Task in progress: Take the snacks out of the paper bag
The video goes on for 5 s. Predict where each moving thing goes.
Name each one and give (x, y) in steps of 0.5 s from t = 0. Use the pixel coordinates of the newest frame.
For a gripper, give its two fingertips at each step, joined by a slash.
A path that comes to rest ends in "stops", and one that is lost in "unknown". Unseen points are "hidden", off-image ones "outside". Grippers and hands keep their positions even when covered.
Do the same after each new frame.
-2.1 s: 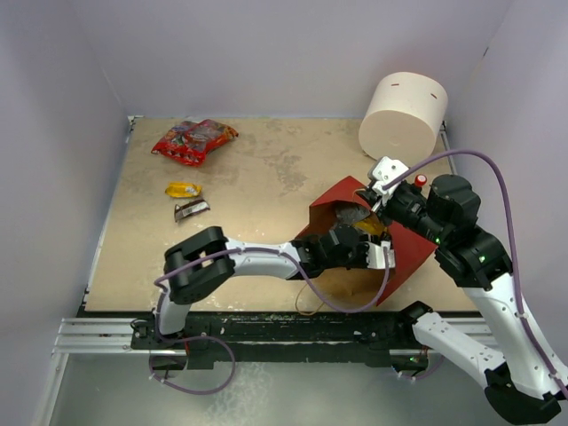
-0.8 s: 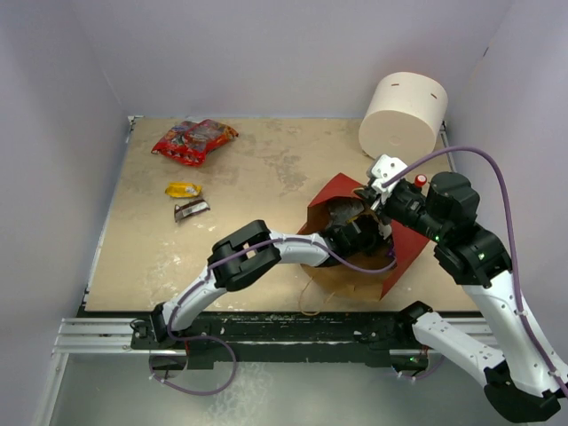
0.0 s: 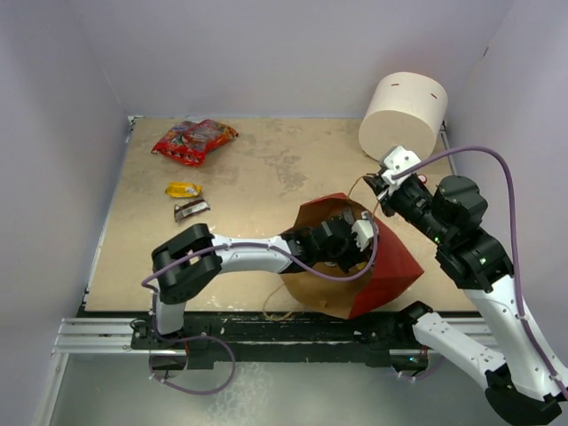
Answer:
red paper bag: (352, 256) (344, 249) (344, 251) (357, 236) (356, 246) (355, 254) (355, 255) (355, 256) (360, 239) (370, 231) (347, 239)
purple M&M's packet: hidden (356, 273) (349, 237) (263, 157) (228, 188) (203, 214) (195, 216) (189, 217) (189, 217) hidden hidden
purple M&M's packet: hidden (380, 286) hidden (393, 259) (394, 256) (394, 253) (394, 253) (394, 253) (390, 233) (391, 213) hidden
yellow candy packet: hidden (342, 272) (345, 265) (350, 251) (350, 250) (350, 250) (350, 250) (350, 250) (348, 240) (354, 218) hidden
silver snack packet: (344, 217) hidden (325, 241) (326, 227) (325, 228) (324, 230) (324, 230) (324, 230) (327, 229) (332, 223) (321, 230)
silver snack packet: hidden hidden (320, 254) (329, 248) (328, 252) (327, 255) (327, 255) (327, 255) (331, 252) (340, 237) (328, 235)
robot's left gripper: (366, 258)/(366, 258) (346, 265)/(346, 265) (335, 231)/(335, 231) (250, 153)/(250, 153) (213, 201)/(213, 201) (193, 221)/(193, 221) (178, 216)/(178, 216) (169, 217)/(185, 210) (226, 214)/(239, 210) (226, 219)/(239, 216) (228, 220)/(241, 216)
robot's right gripper: (366, 175)/(366, 175) (369, 182)/(369, 182) (374, 178)/(374, 178) (385, 162)/(385, 162) (375, 170)/(375, 170) (370, 173)/(370, 173) (369, 174)/(369, 174) (361, 176)/(361, 176) (375, 145)/(375, 145) (370, 148)/(370, 148) (327, 206)/(327, 206)

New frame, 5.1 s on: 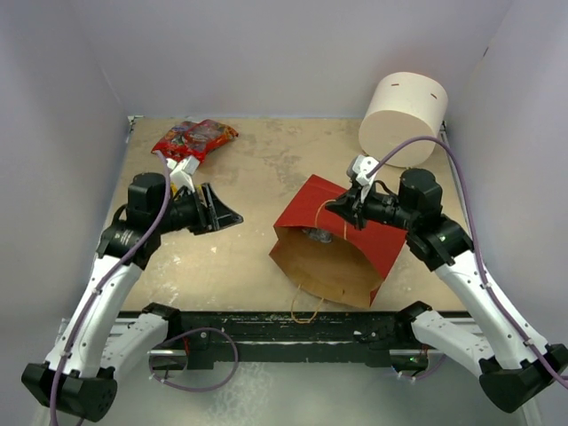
red paper bag: (338, 242) (340, 240) (342, 238) (343, 237) (344, 237) (346, 236) (347, 236) (343, 236) (341, 243) (347, 249) (358, 251)
purple M&M's packet: hidden hidden hidden hidden hidden hidden hidden hidden (360, 261) (350, 264) (319, 239)
yellow candy packet: hidden hidden (346, 223) (345, 222) (343, 221) (342, 221) (342, 221) (340, 223) hidden (345, 234) (348, 234)
silver snack packet: (317, 233) (317, 229) (318, 224) (318, 224) (318, 225) (318, 225) (319, 225) (316, 226) (321, 220) (325, 220) (327, 228)
robot's left gripper: (230, 221)/(242, 218) (269, 243)/(280, 252) (331, 263)/(341, 275) (356, 246)/(362, 253) (372, 227)/(381, 239) (380, 220)/(393, 236) (385, 224)/(388, 227) (378, 232)/(379, 234) (366, 253)/(367, 255) (352, 265)/(353, 268) (325, 261)/(326, 264)
robot's right gripper: (326, 204)/(326, 204) (329, 197)/(329, 197) (330, 188)/(330, 188) (329, 192)/(329, 192) (327, 196)/(327, 196) (328, 200)/(328, 200) (329, 201)/(329, 201) (332, 198)/(332, 198) (342, 194)/(342, 194) (351, 187)/(351, 187) (373, 180)/(373, 180)

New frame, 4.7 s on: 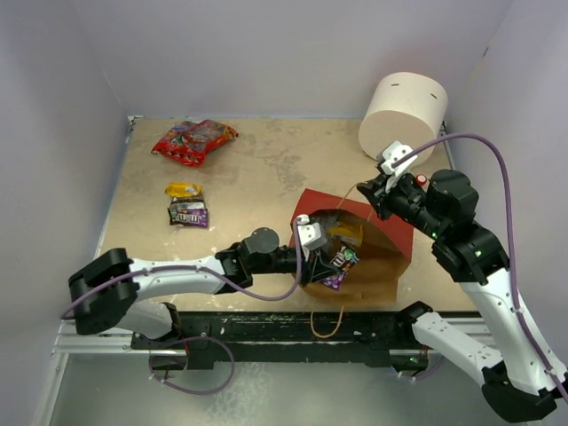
red paper bag: (352, 251) (362, 251) (365, 252) (349, 256) (338, 259) (345, 263) (347, 264) (348, 264) (355, 254) (363, 241) (353, 244)
purple M&M's packet: (340, 266) (302, 215) (259, 172) (222, 202) (195, 225) (194, 226) (194, 227) (194, 230) (191, 234) hidden (188, 234)
yellow candy packet: (345, 233) (349, 234) (352, 236) (347, 242) (344, 247) (346, 249) (347, 249) (347, 249) (353, 248) (364, 244) hidden
silver snack packet: (326, 223) (328, 232) (328, 238) (324, 233) (322, 229) (321, 234) (321, 235) (322, 235) (328, 229) (339, 222) (335, 226)
silver snack packet: hidden hidden (334, 253) (322, 252) (314, 250) (318, 256) (319, 257) (319, 257) (326, 252) (339, 243) (342, 234)
robot's left gripper: (340, 268)/(341, 271) (308, 239)/(309, 241) (254, 162)/(257, 162) (205, 202)/(207, 200) (189, 235)/(190, 232) (188, 231)/(189, 228) (193, 230)/(194, 227) (189, 243)/(195, 221) (194, 238)/(206, 209) (213, 243)/(226, 216) (229, 230)/(244, 207)
robot's right gripper: (359, 184)/(359, 184) (379, 183)/(379, 183) (348, 198)/(348, 198) (325, 204)/(325, 204) (334, 195)/(334, 195) (344, 196)/(344, 196) (347, 196)/(347, 196) (348, 195)/(348, 195) (372, 176)/(372, 176) (384, 147)/(384, 147) (347, 194)/(347, 194)

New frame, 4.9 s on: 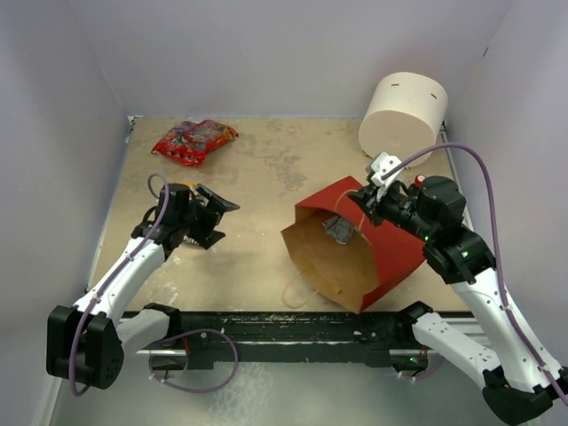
yellow candy packet: hidden hidden (359, 236) hidden hidden hidden hidden hidden hidden hidden (337, 236)
robot's left gripper: (225, 233)/(238, 208) (270, 228)/(293, 227) (329, 246)/(338, 277) (357, 233)/(356, 256) (366, 229)/(362, 250) (370, 222)/(366, 244) (368, 226)/(366, 238) (364, 235)/(364, 235) (362, 237)/(362, 237) (361, 241)/(361, 241) (340, 242)/(340, 242)
robot's right gripper: (350, 191)/(350, 191) (341, 193)/(341, 193) (342, 193)/(342, 193) (338, 205)/(338, 205) (334, 207)/(334, 207) (332, 207)/(332, 207) (333, 207)/(333, 207) (339, 203)/(339, 203) (345, 193)/(345, 193) (351, 186)/(351, 186) (354, 180)/(354, 180)

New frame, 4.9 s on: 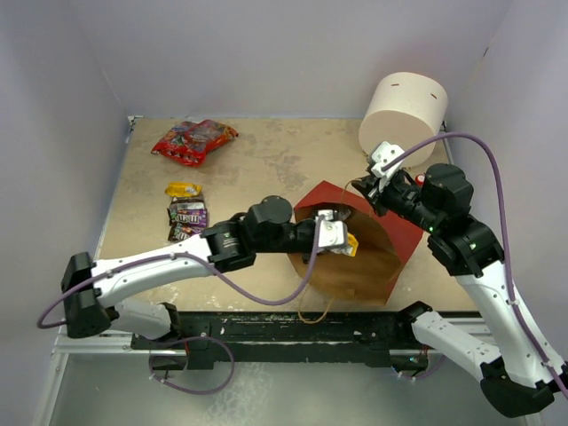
yellow candy packet: (346, 243) (271, 193) (231, 199) (197, 203) (193, 206) (189, 208) (187, 209) (186, 209) hidden (186, 209) (186, 209)
silver snack packet: (334, 217) (330, 221) (330, 221) (330, 222) stops
robot's left gripper: (346, 244)/(346, 244) (274, 182)/(274, 182) (181, 187)/(181, 187) (184, 200)/(184, 200) (177, 206)/(177, 206) (172, 203)/(172, 203) (172, 209)/(168, 190) (199, 211)/(205, 189) (244, 191)/(264, 184) (317, 224)/(334, 249) (340, 250)/(355, 274)
robot's right gripper: (354, 180)/(354, 180) (354, 182)/(354, 182) (355, 183)/(355, 183) (354, 186)/(354, 186) (355, 189)/(355, 189) (355, 190)/(355, 190) (355, 190)/(355, 190) (353, 192)/(353, 192) (346, 191)/(346, 191) stops

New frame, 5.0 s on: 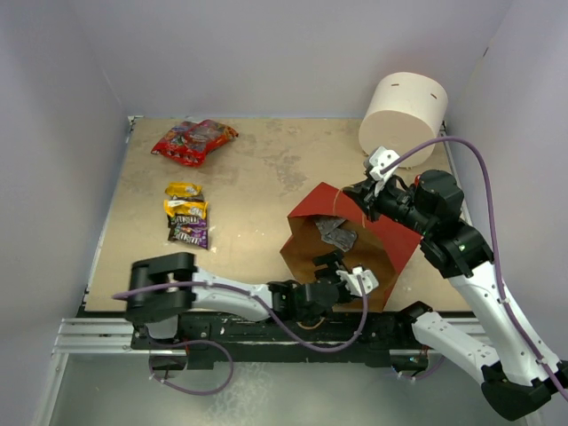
red paper bag: (350, 248) (350, 248) (353, 242) (348, 234) (343, 227) (348, 228) (331, 233) (343, 242) (371, 242) (371, 251) (372, 251)
silver snack packet: (329, 226) (329, 225) hidden hidden hidden hidden (340, 241) (348, 235) (348, 197) (304, 160) (273, 165)
silver snack packet: (341, 239) (341, 239) hidden hidden hidden (340, 229) (344, 246) (341, 246) (374, 238) (383, 267) (384, 267)
robot's left gripper: (340, 250)/(355, 274) (342, 227)/(356, 241) (334, 204)/(352, 220) (315, 196)/(333, 208) (323, 196)/(324, 197) (338, 204)/(338, 204) (339, 235)/(339, 235) (344, 235)/(344, 235) (340, 196)/(340, 196) (299, 157)/(299, 157) (273, 169)/(273, 169)
robot's right gripper: (345, 188)/(345, 188) (347, 189)/(347, 189) (342, 186)/(342, 186) (342, 184)/(342, 184) (341, 185)/(341, 185) (344, 183)/(344, 183) (345, 183)/(345, 183) (352, 182)/(352, 182) (402, 171)/(402, 171) (367, 204)/(367, 204) (368, 202)/(368, 202)

